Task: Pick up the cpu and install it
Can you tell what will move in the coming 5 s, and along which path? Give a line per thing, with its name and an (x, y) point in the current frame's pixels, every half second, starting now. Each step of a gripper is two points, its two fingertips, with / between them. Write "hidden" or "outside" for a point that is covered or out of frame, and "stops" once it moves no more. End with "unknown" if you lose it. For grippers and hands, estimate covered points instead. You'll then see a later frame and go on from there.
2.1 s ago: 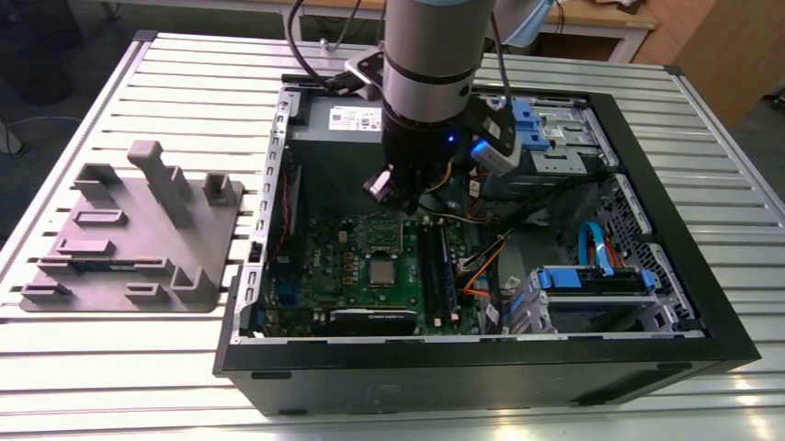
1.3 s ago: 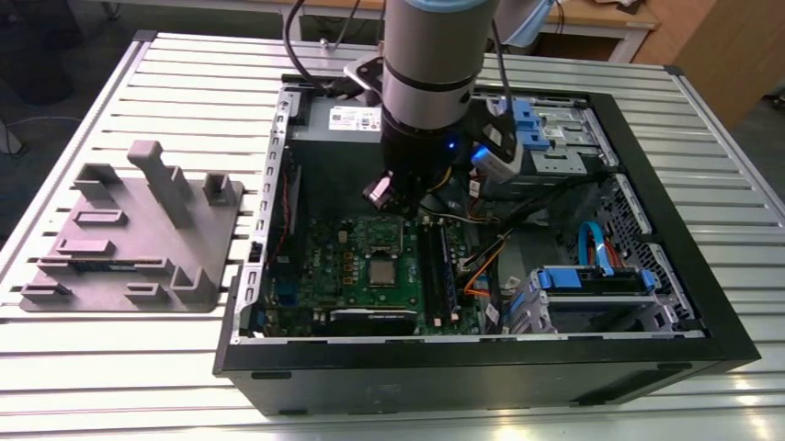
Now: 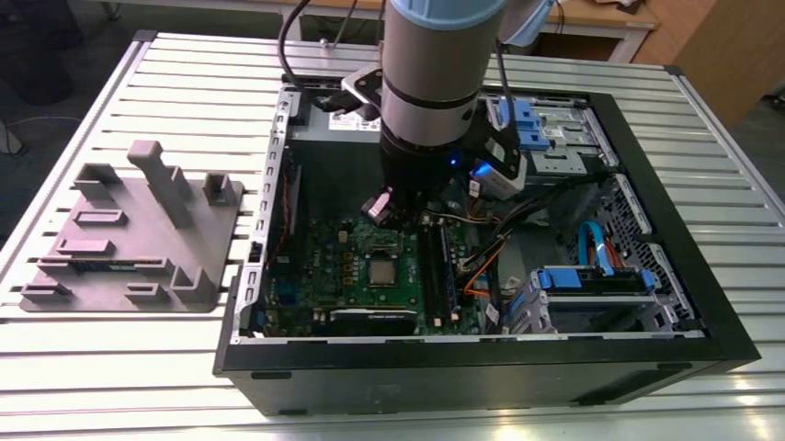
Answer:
metal CPU socket load plate: (384, 239) (382, 260) (381, 273) stops

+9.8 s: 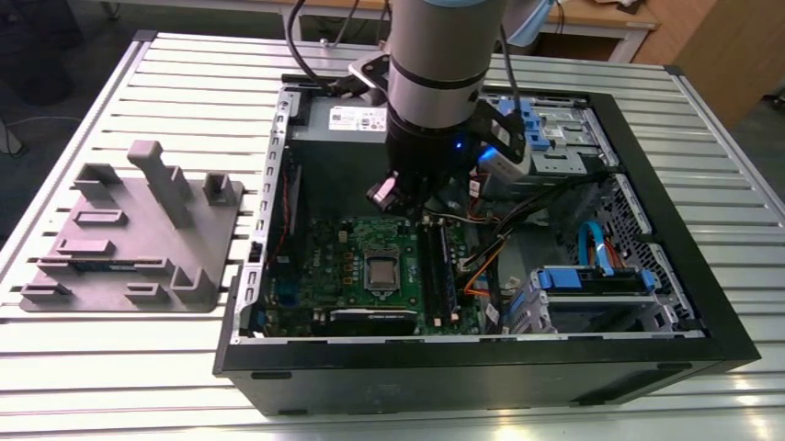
gripper: (416, 225)/(416, 225) (418, 224)/(417, 224) (418, 225)/(418, 225) (418, 229)/(418, 229) (418, 233)/(418, 233) (417, 238)/(417, 238) stops

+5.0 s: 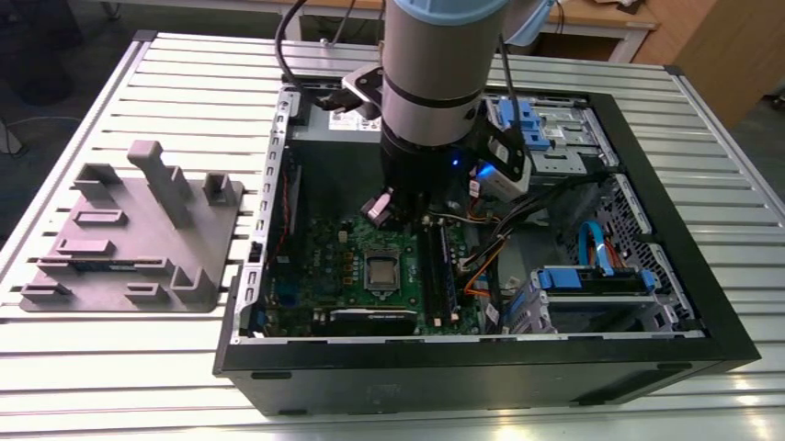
gripper: (414, 238)/(414, 238) (413, 233)/(413, 233) (414, 230)/(413, 231) (414, 229)/(414, 229) (415, 224)/(415, 224) stops

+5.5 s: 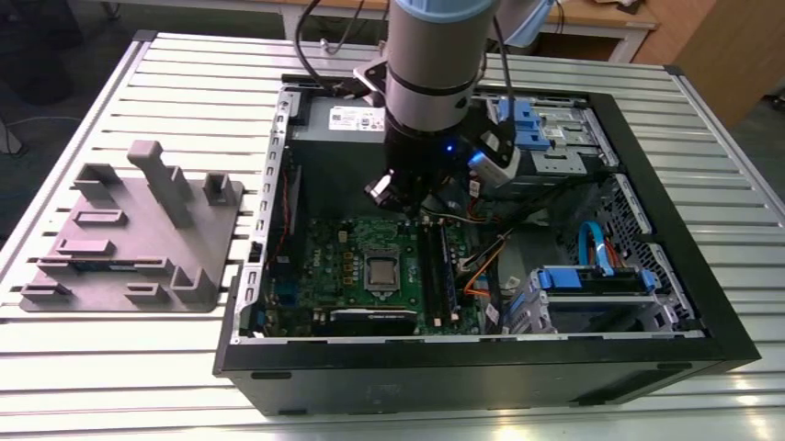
gripper: (414, 223)/(414, 223) (414, 230)/(414, 230) (415, 239)/(415, 239) (415, 246)/(415, 246) (415, 246)/(415, 246) (414, 248)/(414, 248) stops

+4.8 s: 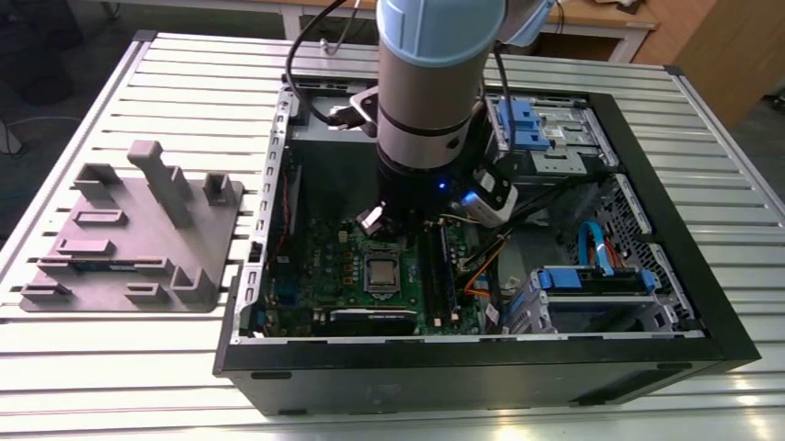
gripper: (411, 251)/(411, 251) (409, 252)/(409, 252) (409, 253)/(409, 253) (409, 254)/(409, 254) (408, 256)/(408, 256) (408, 257)/(408, 257) (408, 260)/(408, 260) (408, 264)/(408, 264) (408, 269)/(408, 269) (409, 273)/(408, 273) (409, 276)/(408, 276)

